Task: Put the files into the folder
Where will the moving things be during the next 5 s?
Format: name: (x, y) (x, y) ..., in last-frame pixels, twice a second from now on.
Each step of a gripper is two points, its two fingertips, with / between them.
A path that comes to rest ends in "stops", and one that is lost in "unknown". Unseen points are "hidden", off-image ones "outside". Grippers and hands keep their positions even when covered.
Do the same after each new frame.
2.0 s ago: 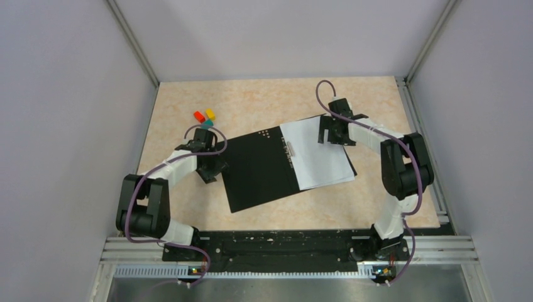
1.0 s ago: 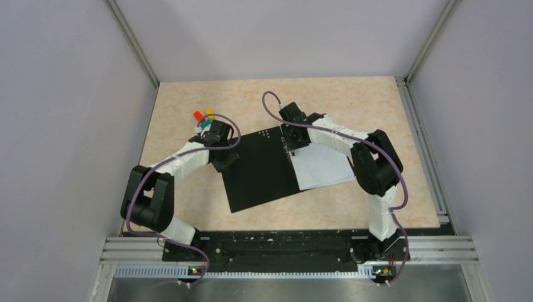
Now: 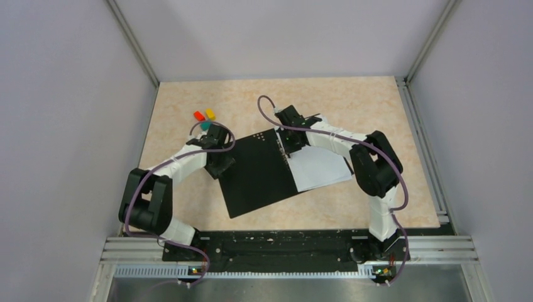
robot's left gripper: (221, 175)/(230, 167) (220, 177)/(225, 173) (219, 178)/(223, 174) stops
robot's right gripper: (286, 153)/(288, 152) (283, 155)/(285, 155) (285, 143)/(304, 139) (316, 113)/(334, 119) (309, 115)/(326, 121) (301, 117)/(319, 122) (304, 115)/(323, 119) (314, 156)/(337, 163) (327, 172)/(348, 184) (324, 171)/(344, 183) (321, 166)/(339, 178)

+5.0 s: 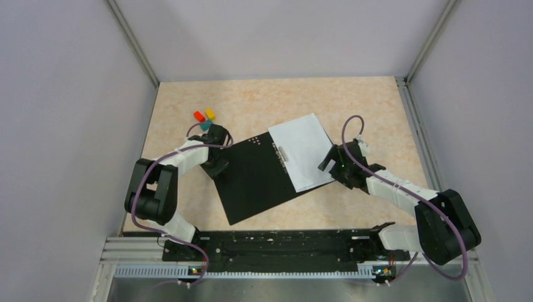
robot's right gripper: (320, 166)/(339, 178) (312, 159)/(334, 166) (286, 139)/(296, 138) (281, 153)/(287, 151) (282, 154)/(286, 153) (284, 158)/(286, 157) stops

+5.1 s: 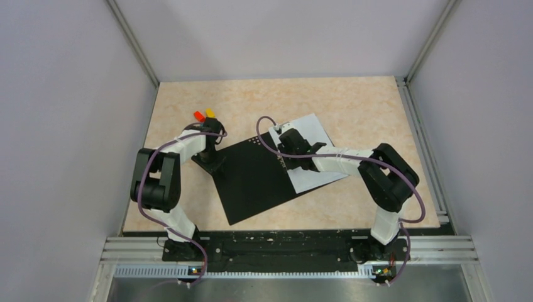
robot's right gripper: (286, 162)/(291, 160) (286, 161)/(294, 157) (278, 150)/(281, 148) (277, 158)/(279, 156) (273, 153)/(275, 151) (274, 153)/(276, 152) (277, 156)/(278, 155) (281, 157)/(283, 156) (283, 158)/(283, 158) (284, 160)/(284, 160) (285, 164)/(285, 164)

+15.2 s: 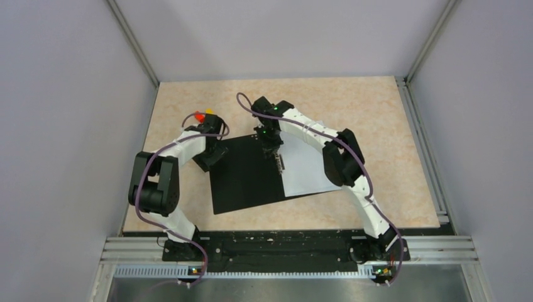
black folder: (274, 165) (274, 165) (274, 165) (274, 165) (274, 165) (278, 164) (283, 162) (286, 162) (280, 158) (276, 156) (274, 154)
white paper sheets: (306, 159) (306, 159) (306, 159) (306, 159) (306, 159) (312, 160) (318, 163) (321, 165) (303, 164) (293, 163) (291, 163)
robot's left gripper: (209, 169)/(221, 159) (201, 160)/(219, 147) (200, 168)/(219, 156) (199, 170)/(219, 158) (200, 177)/(219, 164) (205, 179)/(223, 166) (216, 176)/(233, 163) (224, 160)/(238, 148) (232, 154)/(244, 142) (240, 148)/(254, 140) (259, 142)/(273, 138)
robot's right gripper: (266, 157)/(268, 156) (269, 159)/(280, 155) (275, 161)/(278, 160) (276, 164)/(279, 162) (278, 162)/(279, 162) (287, 161)/(288, 161) (288, 157)/(289, 157) (293, 161)/(294, 160) (276, 165)/(276, 165) (255, 159)/(260, 158) (280, 131)/(295, 132)

